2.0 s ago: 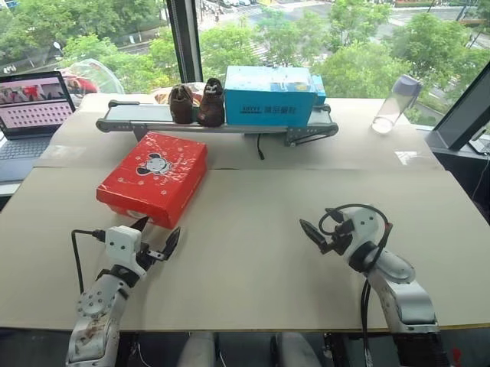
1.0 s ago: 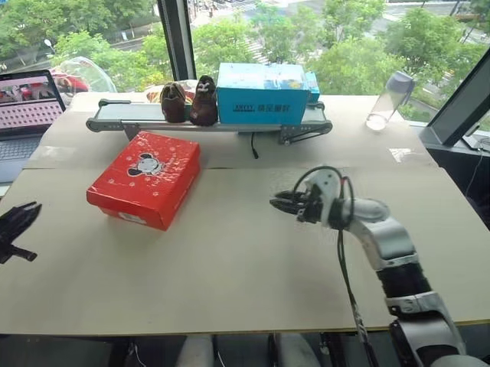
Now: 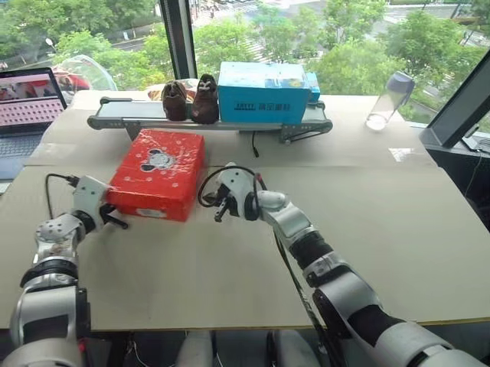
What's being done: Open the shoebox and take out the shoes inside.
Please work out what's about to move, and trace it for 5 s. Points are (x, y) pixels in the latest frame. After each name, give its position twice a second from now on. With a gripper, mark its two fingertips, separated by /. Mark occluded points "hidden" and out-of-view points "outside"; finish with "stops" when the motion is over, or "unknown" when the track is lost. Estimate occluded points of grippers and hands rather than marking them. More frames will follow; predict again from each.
red shoebox: (158, 174) (204, 184) (242, 211) (249, 222) (247, 222) (244, 222) (220, 217) (191, 205) (183, 214) (185, 220) (185, 223)
left gripper: (116, 199)/(119, 203) (182, 213)/(185, 214) (207, 235)/(209, 237) (206, 231)/(207, 233) (165, 210)/(169, 224) (126, 182)/(134, 210) (115, 149)/(128, 198) (75, 134)/(90, 190) (84, 151)/(97, 206) (109, 181)/(121, 224) (120, 189)/(134, 227)
right gripper: (202, 199)/(204, 196) (247, 195)/(249, 192) (288, 236)/(289, 233) (292, 267)/(294, 264) (291, 244)/(292, 241) (282, 220)/(282, 217) (259, 208)/(259, 205) (140, 187)/(142, 185) (153, 201)/(155, 199) (181, 202)/(183, 199) (195, 196)/(198, 194)

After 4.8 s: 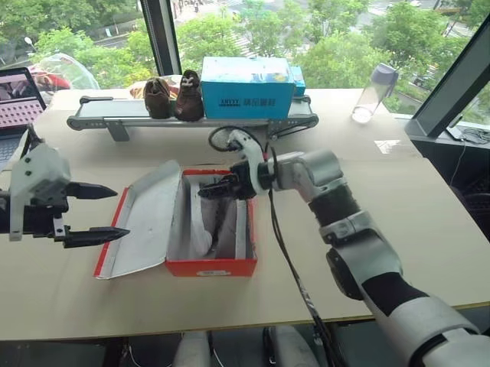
red shoebox: (185, 223) (185, 223) (181, 225) (178, 226) (175, 227) (174, 226) (178, 221) stops
grey sneaker with white sole: (205, 219) (205, 219) (196, 220) (190, 221) (187, 221) (192, 216) (254, 147) (319, 154) (347, 192) (351, 197) (351, 194)
grey sneaker with white sole: (232, 228) (232, 228) (230, 228) (225, 230) (219, 232) (218, 231) (221, 229) stops
left gripper: (118, 193)/(130, 232) (124, 183)/(141, 221) (121, 187)/(139, 225) (120, 190)/(139, 228) (121, 193)/(140, 230) (122, 190)/(141, 227) (138, 181)/(153, 218) (151, 162)/(162, 201) (143, 148)/(155, 189) (137, 147)/(150, 189) (138, 152)/(151, 192)
right gripper: (198, 193)/(201, 190) (191, 201)/(195, 199) (190, 192)/(198, 192) (188, 191)/(197, 192) (177, 199)/(185, 199) (181, 184)/(188, 185) (253, 116)/(257, 120) (318, 133)/(322, 136) (330, 174)/(339, 171) (299, 184)/(310, 178) (256, 191)/(265, 187)

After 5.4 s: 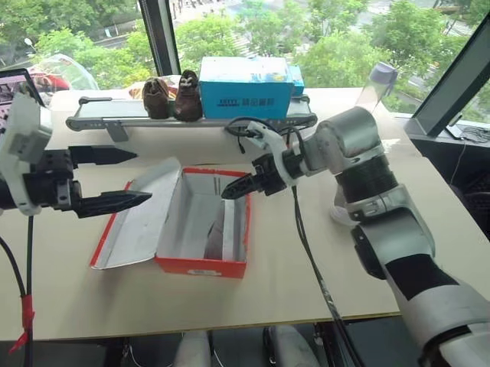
red shoebox: (180, 219) (181, 219) (184, 218) (187, 218) (188, 218) (192, 217) (195, 217) (198, 217) (204, 216) stops
grey sneaker with white sole: (351, 192) (351, 192) (351, 192) (351, 192) hidden (351, 192) (351, 192) (351, 192) (349, 191) (345, 185) (350, 174)
grey sneaker with white sole: (223, 229) (225, 227) (228, 224) (225, 222) (220, 222) (224, 221) (227, 219) (229, 194) (254, 153) (339, 180) (329, 176)
left gripper: (139, 155)/(152, 195) (135, 151)/(152, 192) (134, 147)/(152, 189) (136, 145)/(152, 186) (144, 142)/(158, 183) (148, 145)/(162, 185) (147, 146)/(162, 187) (151, 144)/(165, 185) (163, 141)/(174, 181) (181, 140)/(188, 179) (177, 141)/(185, 180)
right gripper: (221, 196)/(229, 193) (210, 204)/(219, 201) (210, 203)/(218, 201) (218, 183)/(224, 181) (215, 189)/(223, 185) (213, 204)/(224, 201) (211, 205)/(224, 205) (211, 176)/(222, 178) (233, 127)/(242, 133) (316, 169)/(326, 171) (307, 173)/(317, 165)

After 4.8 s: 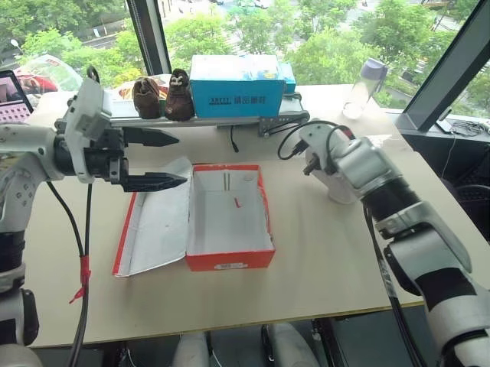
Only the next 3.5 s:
grey sneaker with white sole: (333, 173) (323, 182) (325, 184) (325, 184) (315, 192) stops
left gripper: (180, 141)/(188, 180) (171, 141)/(181, 180) (171, 140)/(181, 179) (167, 148)/(178, 183) (165, 141)/(175, 179) (153, 148)/(166, 179) (118, 182)/(142, 198) (80, 238)/(119, 239)
right gripper: (314, 165)/(322, 159) (297, 186)/(310, 174) (301, 135)/(322, 89) (360, 167)/(371, 143) (335, 197)/(340, 184) (329, 165)/(349, 146) (348, 161)/(380, 150) (365, 228)/(405, 229)

